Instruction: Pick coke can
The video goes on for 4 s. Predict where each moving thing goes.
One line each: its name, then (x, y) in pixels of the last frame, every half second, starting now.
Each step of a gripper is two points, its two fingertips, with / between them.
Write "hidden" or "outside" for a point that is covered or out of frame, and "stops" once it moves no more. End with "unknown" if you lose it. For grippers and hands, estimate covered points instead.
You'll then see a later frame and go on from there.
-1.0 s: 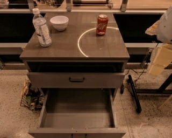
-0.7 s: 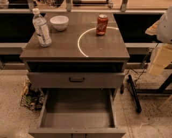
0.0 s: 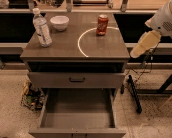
red coke can: (102, 25) (102, 25) (102, 25) (102, 25) (102, 25) (102, 25) (101, 24) (102, 20) (108, 4)
robot gripper with yellow fingers: (133, 56)/(139, 41) (120, 41)/(127, 32) (109, 31)/(116, 25) (104, 24)/(110, 19) (98, 21)/(103, 15) (93, 22)/(99, 17) (92, 22)/(98, 18) (94, 19)/(98, 15) (101, 2)/(103, 0)

